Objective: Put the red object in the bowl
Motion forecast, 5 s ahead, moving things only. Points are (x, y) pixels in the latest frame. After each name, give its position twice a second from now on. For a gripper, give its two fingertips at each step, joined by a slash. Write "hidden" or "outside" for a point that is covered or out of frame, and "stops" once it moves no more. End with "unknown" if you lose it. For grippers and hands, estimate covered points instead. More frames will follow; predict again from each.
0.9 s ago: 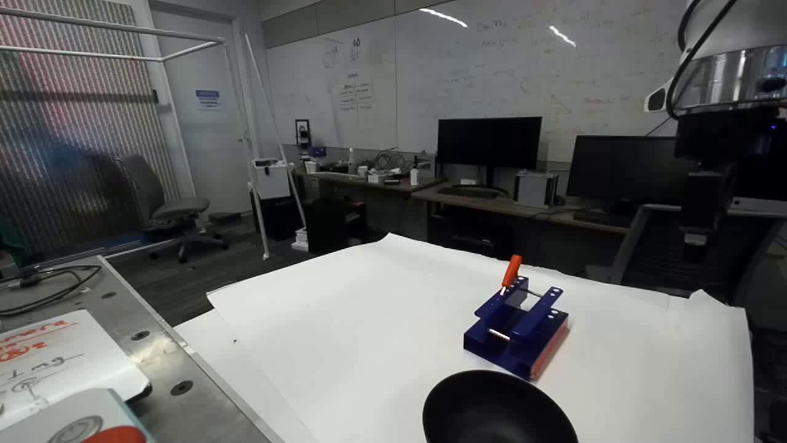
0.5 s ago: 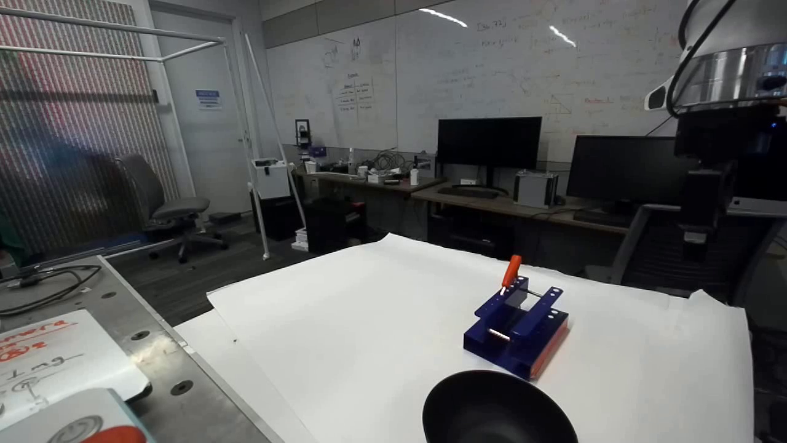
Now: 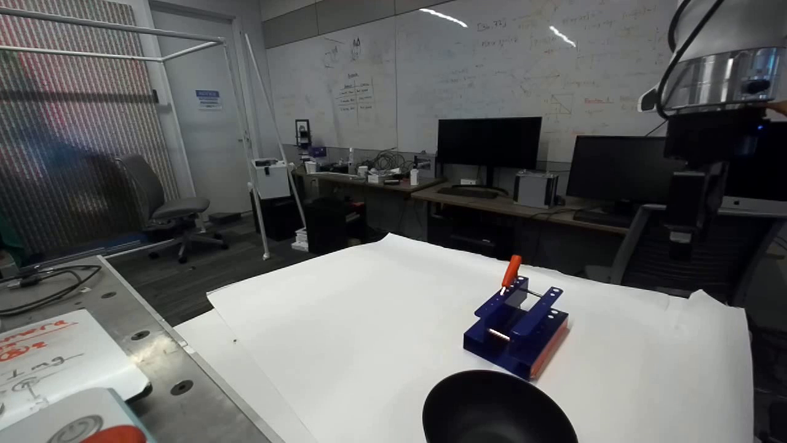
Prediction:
red T-handle hex key: (509, 278) (509, 278) (509, 278) (509, 278) (509, 276) (505, 269) (498, 260) (490, 250) (501, 265) (532, 304) (576, 358)
blue metal tool rack: (516, 331) (516, 331) (516, 331) (516, 331) (515, 330) (510, 327) (504, 324) (500, 323) stops
black bowl: (499, 420) (499, 420) (499, 420) (499, 420) (499, 420) (499, 420) (499, 420) (499, 420) (499, 420) (503, 420) (520, 420)
gripper: (697, 244)/(681, 262) (604, 223)/(566, 231) (541, 243)/(497, 247) (532, 263)/(488, 267) (517, 271)/(498, 272) (514, 262)/(503, 262) (496, 251)/(485, 253) (488, 237)/(476, 239) (500, 228)/(488, 229) (542, 296)/(531, 296) (592, 352)/(583, 352)

